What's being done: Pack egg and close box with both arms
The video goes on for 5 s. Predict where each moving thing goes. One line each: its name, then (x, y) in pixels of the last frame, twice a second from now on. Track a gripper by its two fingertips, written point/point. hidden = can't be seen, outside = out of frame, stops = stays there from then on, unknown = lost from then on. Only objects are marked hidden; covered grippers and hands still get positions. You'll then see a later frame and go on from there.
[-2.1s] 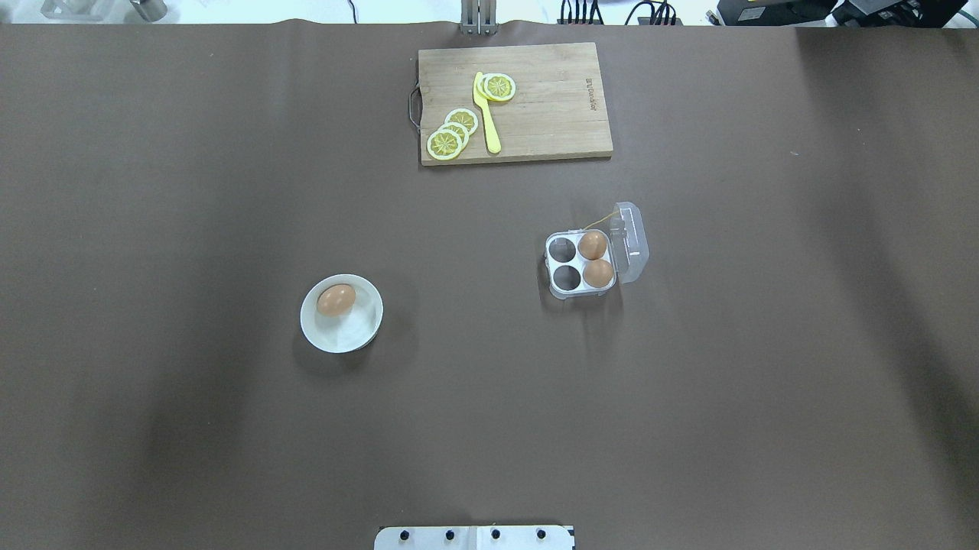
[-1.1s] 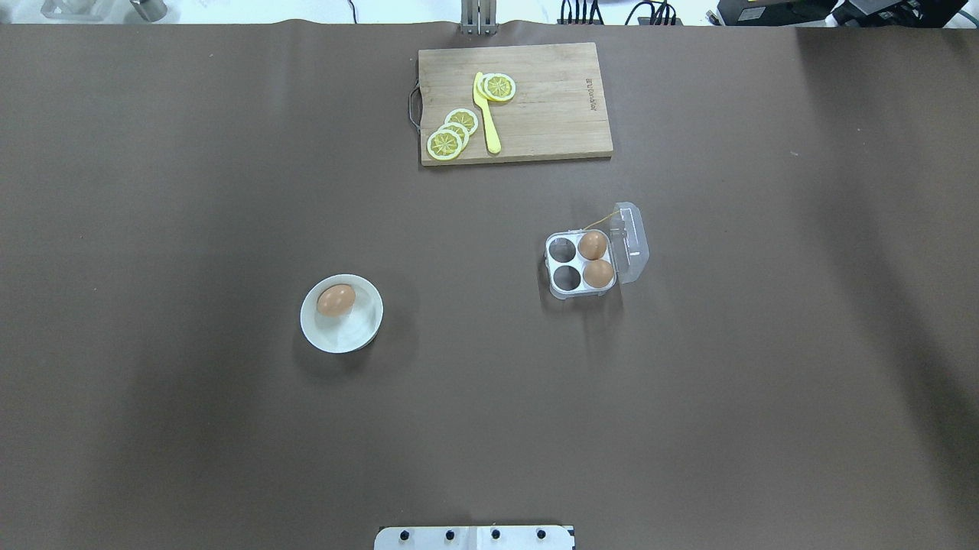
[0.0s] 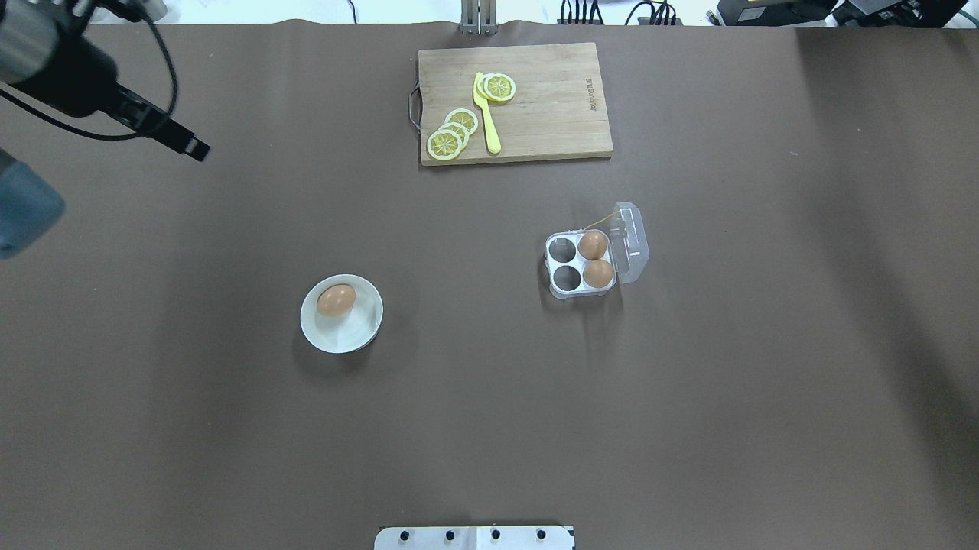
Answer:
robot's left gripper: (164, 140)/(207, 167) (261, 192)/(303, 220) (294, 237)/(329, 263) (306, 264)/(339, 289) (319, 271)/(351, 295) (323, 270)/(352, 294) (323, 272)/(352, 296) (331, 289)/(360, 313) (332, 293)/(361, 317) stops

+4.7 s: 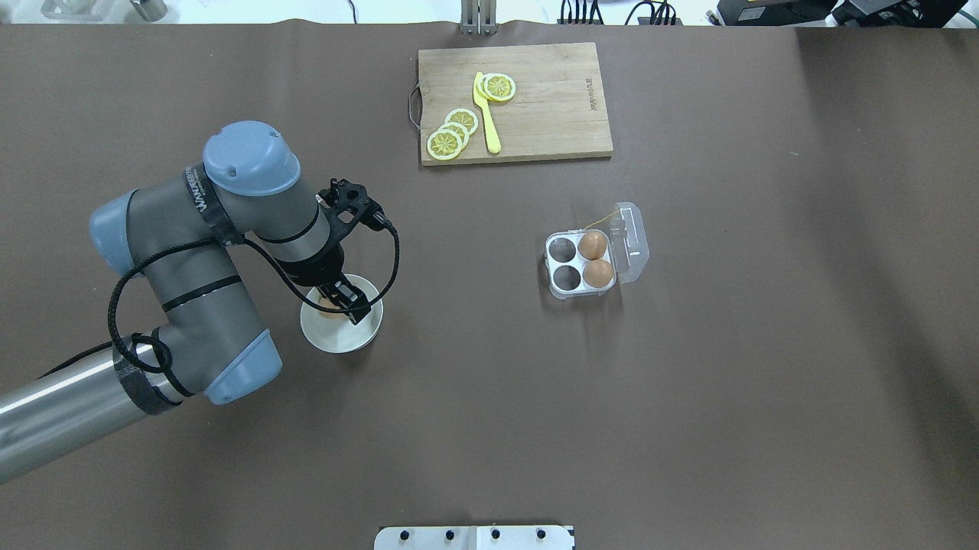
brown egg: (337, 302) (338, 307) (341, 308) (343, 308) (351, 289) (362, 261) (439, 242) (516, 223) (548, 225) (555, 232) (562, 244)
robot's left gripper: (333, 298)/(361, 322) (333, 301)/(361, 326) (337, 300)/(362, 323) (343, 303)/(361, 319) (344, 295)/(363, 312) (358, 256)/(380, 272) (447, 210)/(471, 225) (512, 215)/(535, 230) (536, 218)/(559, 234) (540, 221)/(562, 237) (547, 242)/(568, 258)

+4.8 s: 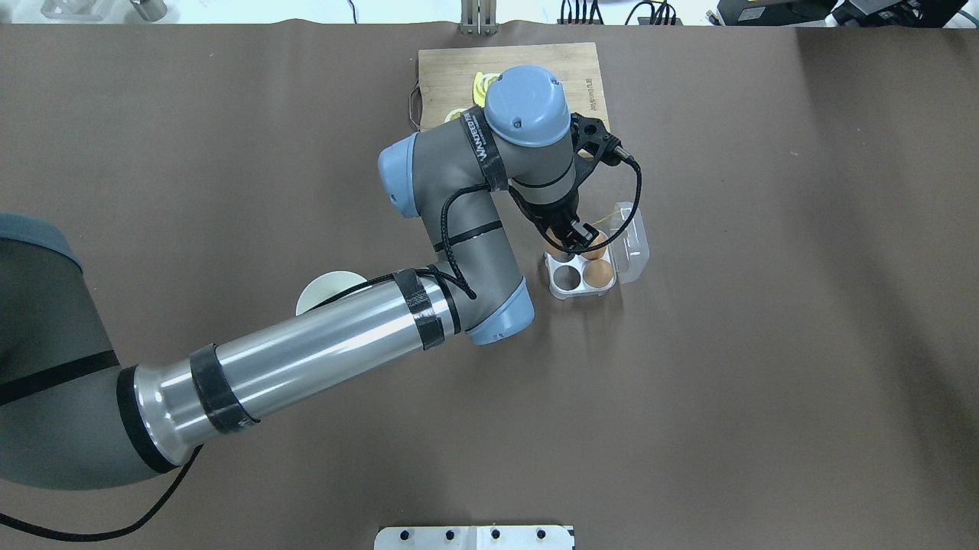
robot's left gripper: (546, 234)/(567, 251) (549, 247)/(570, 264) (544, 234)/(587, 265) (511, 165)/(560, 190) (346, 64)/(399, 79) (109, 61)/(158, 74) outside outside outside outside outside
robot's right gripper: outside outside outside outside outside (938, 140)/(970, 121) (847, 140)/(859, 132) (767, 174)/(767, 174) (710, 193)/(710, 193) (667, 205)/(667, 205) (649, 224)/(649, 224)

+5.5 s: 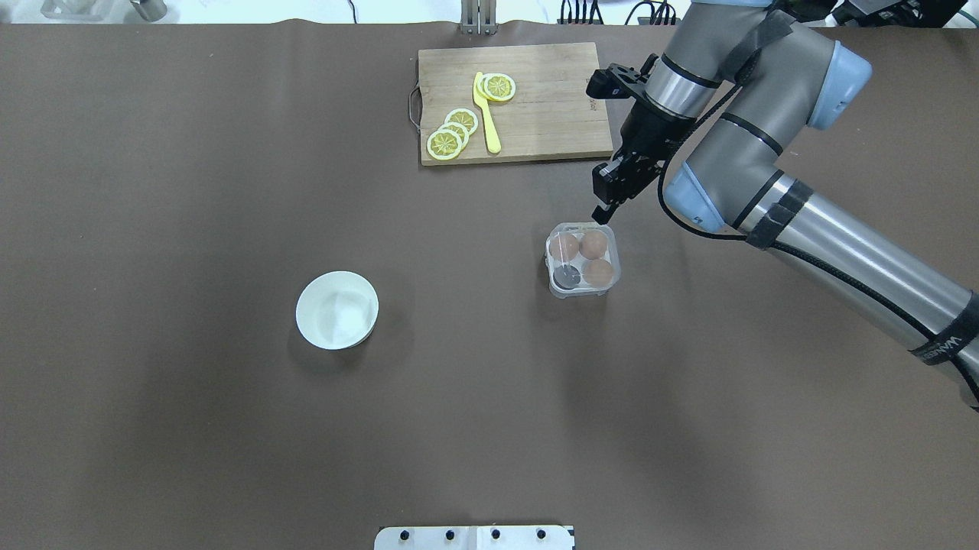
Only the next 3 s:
robot's right gripper: (603, 220)/(603, 220) (618, 176)/(624, 174) (701, 123)/(735, 114) (862, 92)/(915, 82) (977, 111)/outside outside outside

